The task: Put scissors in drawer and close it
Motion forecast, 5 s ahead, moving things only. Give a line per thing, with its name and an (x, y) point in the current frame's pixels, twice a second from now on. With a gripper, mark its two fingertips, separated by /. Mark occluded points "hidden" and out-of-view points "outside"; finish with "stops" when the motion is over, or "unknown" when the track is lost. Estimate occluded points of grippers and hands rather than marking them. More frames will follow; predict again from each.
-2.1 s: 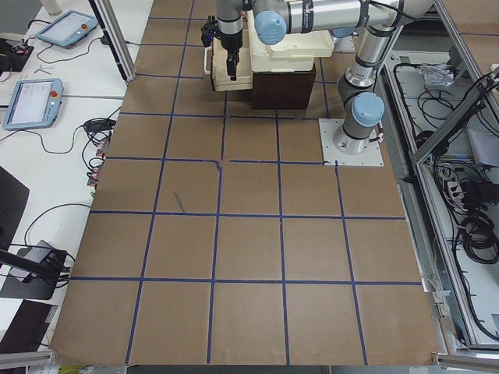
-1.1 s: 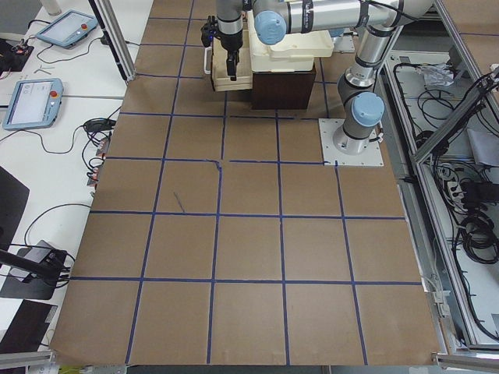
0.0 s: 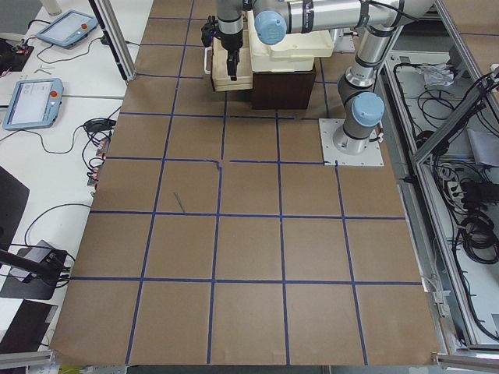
orange-handled scissors: hidden hidden hidden hidden hidden hidden hidden hidden (210, 3) (214, 20) (218, 37)
robot's right gripper: outside (252, 6)/(238, 5) (251, 7)/(238, 7) (251, 9)/(239, 9) (249, 10)/(241, 10) (247, 7)/(242, 7) outside outside (215, 4)/(209, 2) (221, 26)/(214, 25) (226, 44)/(219, 43)

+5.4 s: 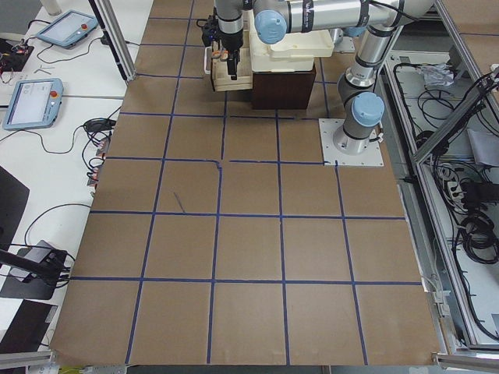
orange-handled scissors: (221, 51) (225, 56) (227, 59) (228, 61) (229, 62) (229, 63) stops
robot's right gripper: (227, 50)/(220, 50) (230, 55)/(224, 55) (232, 57)/(226, 57) (233, 59)/(227, 59) (234, 60)/(228, 60) (234, 61)/(228, 61) (236, 62)/(227, 61) (233, 48)/(215, 45) (224, 19)/(208, 12) outside outside

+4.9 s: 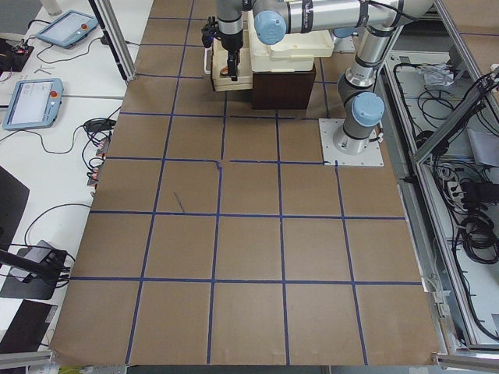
orange-handled scissors: (230, 67) (230, 67) (230, 67) (230, 67) (230, 67) (230, 67) (230, 67) (230, 67) (233, 67) (236, 67) (242, 66)
wooden drawer with white handle: (232, 61) (232, 61) (232, 61) (232, 61) (232, 61) (232, 61) (232, 61) (232, 61) (235, 61) (239, 61) (246, 60)
robot's left gripper: (235, 81)/(237, 64) (232, 82)/(234, 65) (208, 82)/(210, 65) (193, 87)/(195, 69) (187, 91)/(190, 73) (188, 96)/(191, 78) (192, 96)/(194, 79) (200, 97)/(201, 79) (209, 93)/(209, 76) (218, 90)/(216, 73) (227, 86)/(224, 69)

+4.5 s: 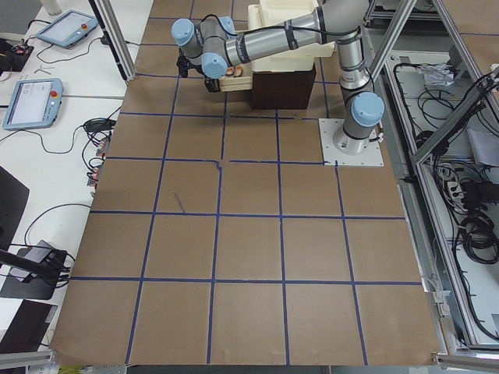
wooden drawer with white handle: (239, 61) (246, 60) (252, 60) (256, 60) (260, 59) (266, 59) stops
robot's left gripper: (218, 90)/(216, 73) (227, 86)/(224, 69) (233, 84)/(229, 67) (238, 83)/(234, 66) (242, 83)/(238, 66) (249, 83)/(245, 67) (254, 84)/(249, 68) (250, 82)/(246, 66) (223, 78)/(224, 61) (222, 72)/(223, 56) (224, 74)/(224, 57)

